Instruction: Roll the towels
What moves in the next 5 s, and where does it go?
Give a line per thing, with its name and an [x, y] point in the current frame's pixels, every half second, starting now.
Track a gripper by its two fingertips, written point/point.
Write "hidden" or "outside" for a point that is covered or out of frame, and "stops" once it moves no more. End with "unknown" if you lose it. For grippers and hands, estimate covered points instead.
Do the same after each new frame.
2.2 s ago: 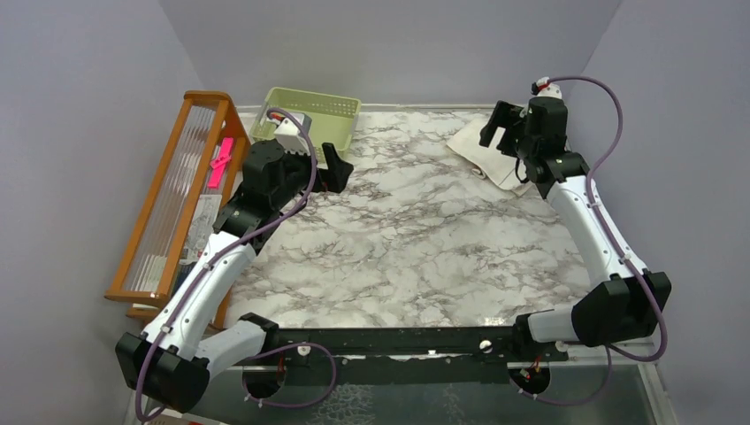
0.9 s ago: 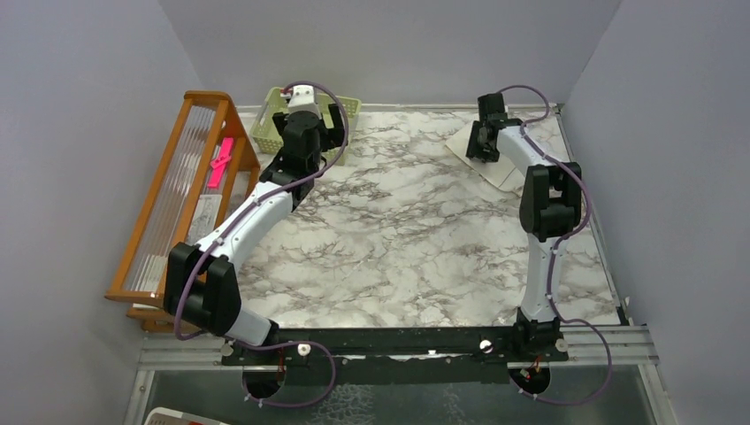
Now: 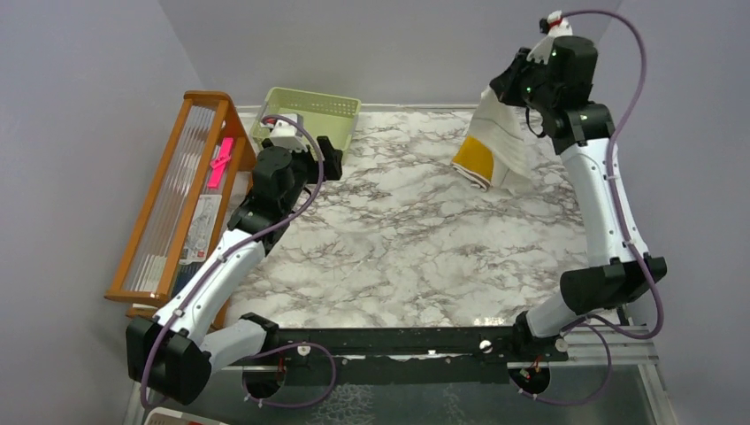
white towel: [502, 141] [414, 146] [370, 177] [388, 217] [398, 238] [396, 236] [398, 230] [391, 227] [386, 227] [370, 196] [356, 215]
robot's left gripper: [306, 152]/[341, 151] [304, 168]/[338, 173] [295, 188]/[329, 194] [299, 217]/[332, 214] [292, 220]/[325, 215] [290, 223]/[322, 218] [301, 226]/[330, 220] [318, 200]/[343, 196] [331, 200]/[331, 200] [265, 159]/[265, 159] [220, 193]/[220, 193]
robot's right gripper: [490, 83]/[492, 83] [396, 72]/[397, 71] [452, 190]/[477, 192] [404, 221]/[430, 213] [367, 233]/[388, 220] [380, 223]/[386, 220] [392, 207]/[394, 207] [426, 221]/[427, 220] [433, 218]/[434, 217] [472, 173]/[473, 173] [494, 187]/[495, 186]

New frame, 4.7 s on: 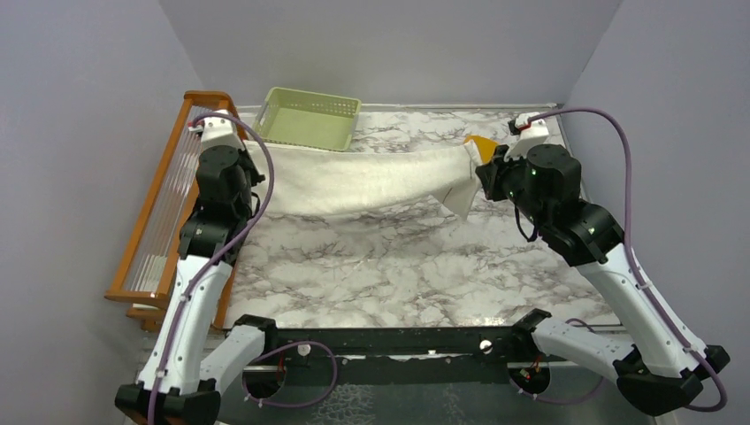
white towel: [361, 180] [354, 234] [393, 255] [419, 266] [421, 263] [420, 256] [409, 226] [398, 195] [387, 201] [381, 258] [376, 262]
robot's left gripper: [242, 155]/[242, 155] [212, 215]/[214, 214] [254, 190]/[279, 184] [314, 252]/[336, 251] [330, 273]/[351, 272] [319, 279]/[331, 278] [329, 281]/[331, 281] [328, 230]/[328, 230] [221, 181]/[221, 181] [254, 202]/[254, 202] [256, 215]/[271, 211]
robot's right gripper: [479, 168]/[481, 167] [497, 207]/[499, 206] [471, 199]/[472, 200] [507, 188]/[508, 189] [506, 186]/[507, 187] [505, 185]/[506, 186] [504, 183]/[505, 184] [506, 170]/[507, 171] [517, 184]/[518, 183] [493, 196]/[495, 197] [478, 207]/[491, 217]

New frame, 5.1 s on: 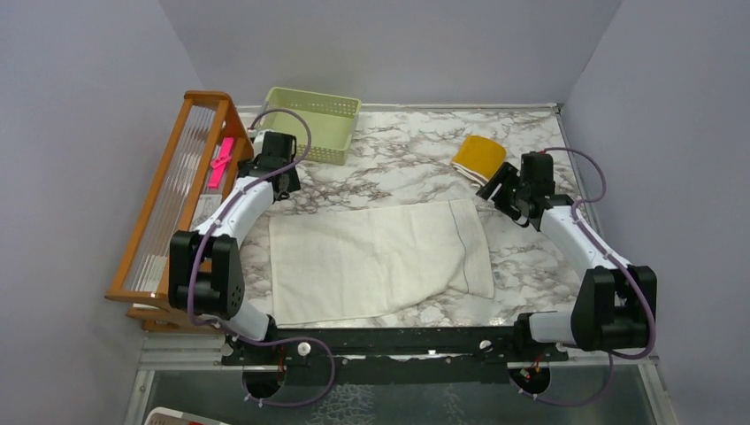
white towel: [375, 258] [375, 258] [375, 258] [375, 258] [377, 250] [380, 236] [382, 222] [381, 232] [381, 241] [381, 241] [383, 235]
robot's left gripper: [256, 194]/[284, 187] [273, 205]/[292, 202] [266, 222]/[281, 218] [268, 229]/[281, 226] [277, 211]/[277, 211] [277, 173]/[277, 173] [271, 186]/[271, 186] [266, 223]/[273, 218] [261, 221]/[284, 208] [292, 207]/[309, 203] [296, 222]/[313, 216]
robot's right gripper: [478, 193]/[495, 205] [457, 188]/[473, 192] [459, 198]/[476, 199] [468, 202]/[475, 203] [477, 201]/[479, 202] [485, 174]/[486, 174] [491, 180]/[493, 181] [487, 227]/[492, 230] [488, 198]/[505, 206] [451, 221]/[465, 225] [458, 218]/[470, 224]

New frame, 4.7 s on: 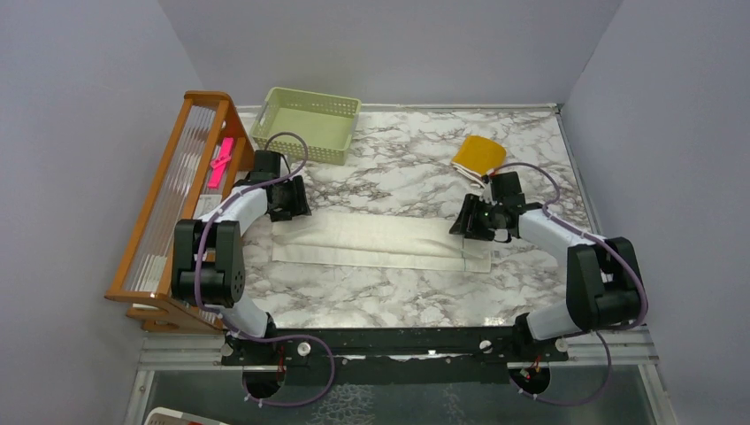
white towel: [381, 241] [384, 231] [388, 221] [388, 221] [386, 221] [386, 222] [386, 222] [386, 222] [386, 222] [399, 224] [405, 225]
robot's left gripper: [294, 217]/[310, 213] [301, 212]/[317, 206] [314, 202]/[331, 201] [314, 209]/[330, 211] [307, 225]/[323, 226] [302, 234]/[320, 234] [282, 228]/[298, 223] [278, 232]/[292, 226] [275, 231]/[292, 224] [276, 232]/[293, 225] [300, 230]/[314, 224]
robot's right gripper: [452, 231]/[465, 235] [461, 203]/[474, 210] [443, 181]/[459, 183] [437, 196]/[454, 196] [448, 224]/[466, 222] [452, 240]/[471, 239] [444, 215]/[464, 216] [439, 225]/[458, 225] [470, 227]/[486, 236] [485, 225]/[498, 238] [495, 226]/[506, 240]

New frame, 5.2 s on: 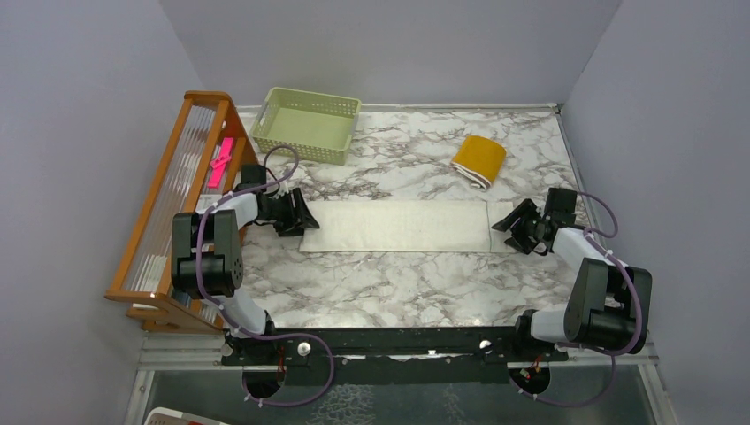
white towel: [405, 225] [386, 225] [366, 225] [381, 226] [399, 227] [405, 227] [408, 227] stops
robot's left gripper: [307, 232]/[319, 226] [310, 233]/[310, 233] [263, 216]/[263, 216] [330, 206]/[330, 206] [404, 219]/[404, 219] [425, 220]/[425, 220] [437, 226]/[437, 226] [448, 226]/[457, 226] [397, 194]/[426, 192] [380, 209]/[402, 209] [372, 227]/[391, 226]
robot's right gripper: [495, 227]/[506, 240] [495, 226]/[507, 239] [494, 210]/[511, 224] [496, 204]/[515, 218] [499, 201]/[519, 215] [498, 203]/[519, 217] [497, 208]/[518, 222] [495, 214]/[516, 227] [496, 216]/[516, 229] [431, 204]/[451, 205] [421, 232]/[439, 235]

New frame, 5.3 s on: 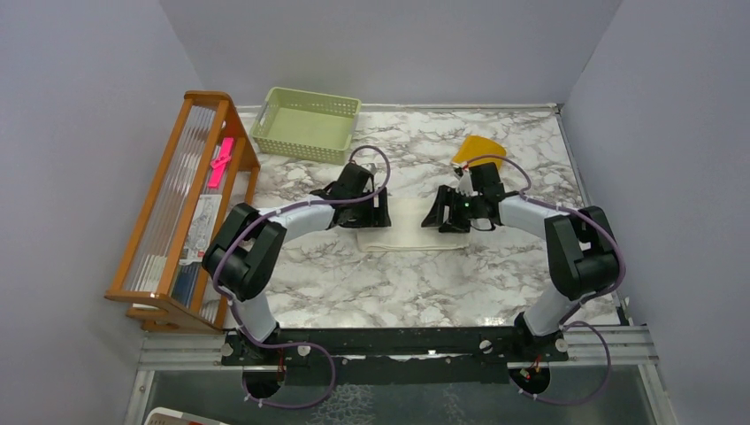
white towel: [413, 224] [405, 214] [405, 214] [400, 213] [387, 212] [378, 212] stops
robot's left gripper: [365, 223]/[388, 223] [344, 229]/[367, 228] [343, 234]/[360, 229] [358, 234]/[359, 233] [382, 265]/[384, 264] [376, 231]/[391, 228] [355, 227]/[355, 227] [360, 253]/[360, 253] [357, 249]/[357, 249] [338, 205]/[354, 204] [320, 219]/[337, 217]
robot's right gripper: [424, 224]/[441, 230] [416, 210]/[431, 215] [416, 211]/[432, 215] [418, 213]/[433, 217] [387, 196]/[403, 196] [366, 185]/[381, 181] [381, 226]/[382, 226] [388, 254]/[389, 254] [397, 249]/[398, 248] [378, 224]/[388, 208] [389, 272]/[387, 250]

